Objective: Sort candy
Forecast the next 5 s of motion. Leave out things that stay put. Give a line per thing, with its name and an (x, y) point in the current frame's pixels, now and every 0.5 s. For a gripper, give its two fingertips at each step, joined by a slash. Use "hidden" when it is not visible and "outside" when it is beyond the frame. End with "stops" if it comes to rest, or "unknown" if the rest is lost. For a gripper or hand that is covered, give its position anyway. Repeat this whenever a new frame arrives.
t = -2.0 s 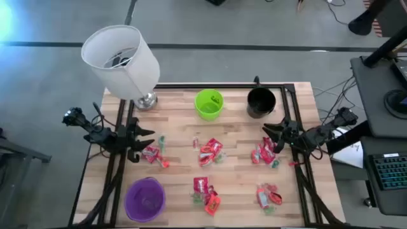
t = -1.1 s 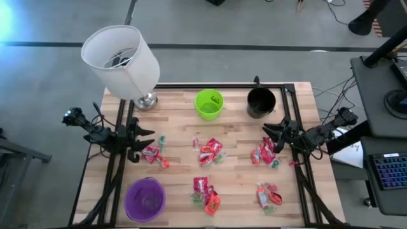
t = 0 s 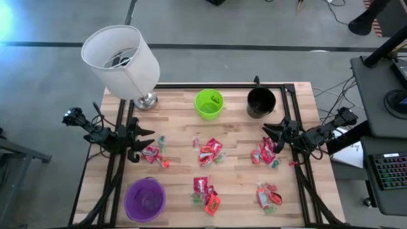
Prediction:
robot's left gripper: (155, 133)/(154, 140) (155, 133)/(154, 140) (155, 133)/(154, 140) (155, 133)/(154, 140) (155, 133)/(154, 140) (155, 133)/(154, 140) (154, 129)/(154, 135) (151, 129)/(150, 135) (153, 128)/(153, 135) (159, 134)/(158, 141) (161, 130)/(162, 137)

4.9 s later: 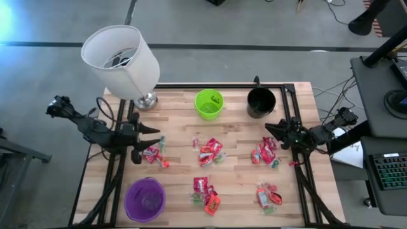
robot's left gripper: (161, 132)/(162, 140) (162, 125)/(164, 132) (162, 123)/(165, 129) (162, 122)/(165, 127) (163, 123)/(166, 128) (166, 129)/(168, 136) (165, 131)/(167, 138) stops
robot's right gripper: (263, 128)/(263, 126) (267, 124)/(267, 120) (260, 130)/(261, 125) (259, 125)/(260, 120) (254, 130)/(257, 122) (263, 132)/(268, 127) (266, 146)/(271, 141) (269, 152)/(274, 147) (270, 155)/(275, 151) (267, 154)/(272, 150) (267, 157)/(272, 153)

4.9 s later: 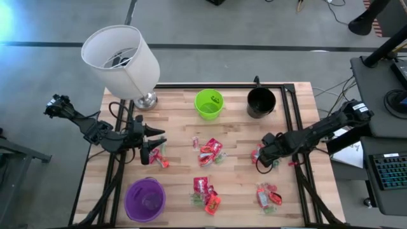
pink candy packet: hidden hidden hidden (259, 151) (255, 140) (256, 120) (259, 100) (263, 95) hidden hidden hidden
robot's right gripper: (268, 156)/(273, 152) (269, 156)/(271, 154) (269, 156)/(269, 156) (263, 156)/(263, 156) (254, 143)/(254, 143) (256, 121)/(256, 121) (263, 101)/(263, 101) (269, 97)/(269, 97) (262, 98)/(265, 96) (261, 96)/(264, 94) (255, 94)/(258, 92)

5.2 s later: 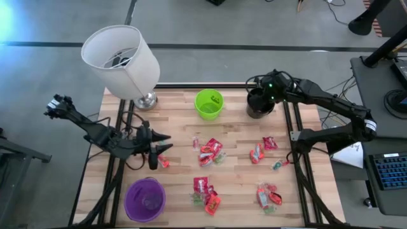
robot's left gripper: (172, 138)/(174, 145) (179, 140)/(181, 146) (184, 148)/(186, 154) (189, 151)/(192, 158) (194, 153)/(196, 159) (201, 159)/(203, 165) (206, 159)/(208, 165) (203, 158)/(205, 164) (203, 159)/(205, 165) (203, 160)/(205, 165) (204, 163)/(204, 164)
robot's right gripper: (255, 96)/(258, 94) (259, 100)/(262, 98) (257, 103)/(260, 101) stops

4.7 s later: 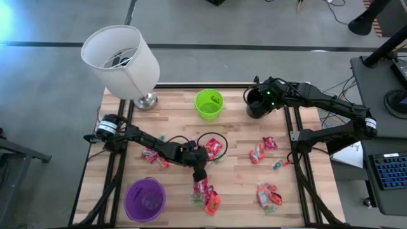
orange and silver wrapped candy: (206, 160) (207, 163) (208, 166) (207, 169) (208, 169) (209, 169) (209, 168) (211, 160) (211, 141) (209, 118) (206, 103)
robot's left gripper: (203, 161)/(204, 165) (204, 166)/(204, 166) (203, 168)/(204, 169) (202, 168)/(203, 173) (203, 167)/(204, 171) (206, 168)/(206, 168) (206, 168)/(206, 168) (207, 165)/(207, 165) (208, 143)/(208, 143) (205, 117)/(205, 117) (204, 103)/(204, 103)

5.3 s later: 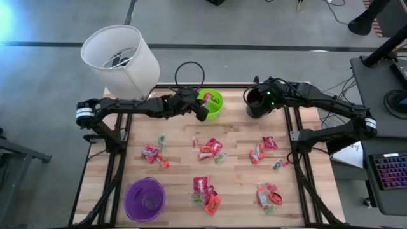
orange and silver wrapped candy: (206, 99) (209, 106) stops
robot's left gripper: (203, 101)/(203, 101) (202, 96)/(204, 98) (204, 89)/(206, 92) (198, 70)/(201, 72) (193, 51)/(197, 52) (194, 47)/(197, 48) (192, 49)/(195, 51) (189, 64)/(191, 67) (186, 85)/(187, 89) (182, 104)/(182, 110) (177, 107)/(176, 113)
robot's right gripper: (257, 103)/(260, 101) (258, 100)/(262, 99) (260, 95)/(264, 93) (256, 82)/(260, 80) (258, 76)/(262, 74) (257, 64)/(261, 62) (253, 62)/(257, 60) (238, 72)/(241, 69) (226, 94)/(229, 90) (221, 110)/(223, 106) (221, 117)/(224, 112)

